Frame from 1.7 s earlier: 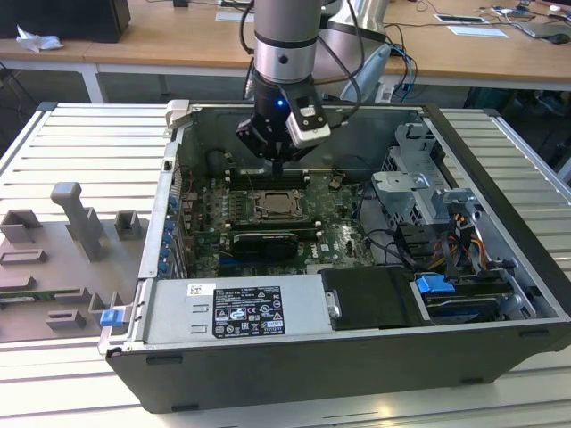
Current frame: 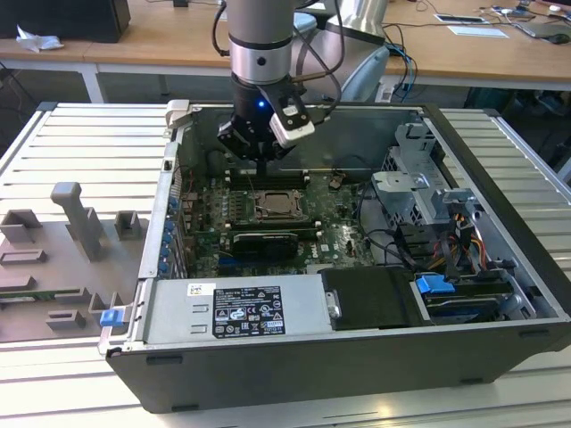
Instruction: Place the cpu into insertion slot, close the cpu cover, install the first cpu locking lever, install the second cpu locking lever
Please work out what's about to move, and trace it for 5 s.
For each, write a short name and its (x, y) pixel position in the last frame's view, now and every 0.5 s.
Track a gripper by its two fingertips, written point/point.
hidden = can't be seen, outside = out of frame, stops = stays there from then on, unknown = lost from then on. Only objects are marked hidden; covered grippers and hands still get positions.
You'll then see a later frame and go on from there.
first metal CPU locking lever: (251, 183) (251, 183) (251, 183) (254, 183) (259, 183) (265, 183) (270, 184) stops
gripper: (262, 178)/(261, 178) (255, 178)/(254, 178) (243, 179)/(243, 179) (238, 176)/(238, 176) (238, 173)/(237, 173) (245, 171)/(245, 171) (267, 172)/(266, 172) (273, 172)/(273, 172) (274, 173)/(273, 173) (274, 176)/(274, 176) (276, 177)/(275, 177)

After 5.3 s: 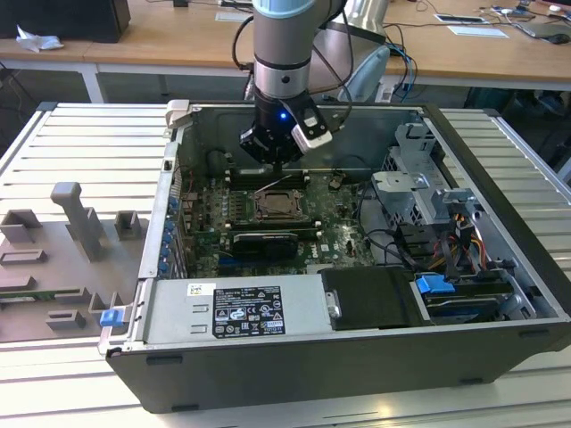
gripper: (277, 178)/(277, 178) (278, 179)/(278, 180) (281, 181)/(281, 181) (283, 183)/(283, 183) (285, 188)/(285, 188) stops

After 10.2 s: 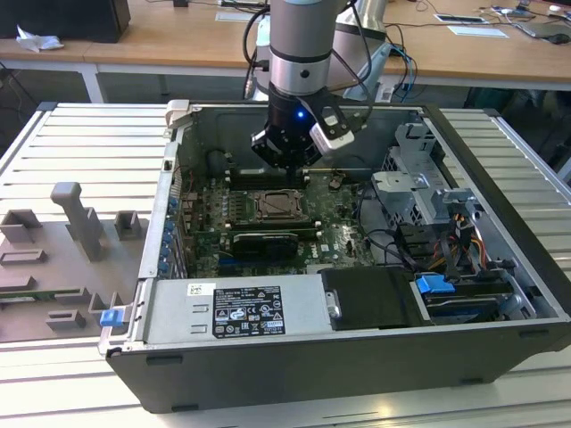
gripper: (290, 184)/(290, 184) (290, 184)/(290, 184) (291, 189)/(290, 189) (291, 196)/(290, 196) (291, 201)/(291, 201) (292, 206)/(291, 206) (285, 210)/(284, 210) (273, 212)/(272, 212) (271, 217)/(271, 217) (267, 219)/(267, 219) (266, 223)/(266, 223)

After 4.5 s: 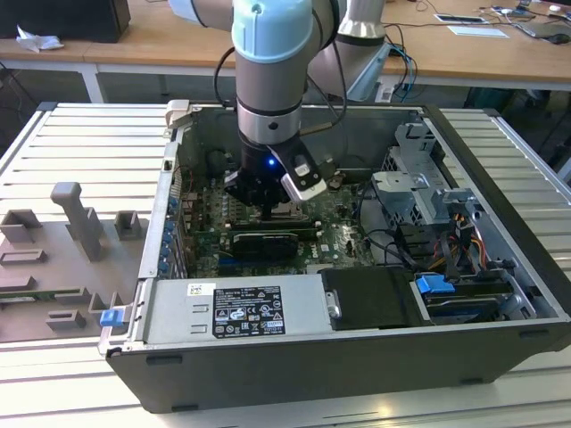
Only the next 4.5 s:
gripper: (267, 219)/(267, 219) (266, 223)/(266, 223) (265, 222)/(264, 222) (260, 222)/(260, 222) (257, 222)/(257, 222) (256, 221)/(256, 221) (255, 221)/(255, 221) (254, 220)/(253, 221) (253, 219)/(253, 219) (253, 215)/(253, 215)

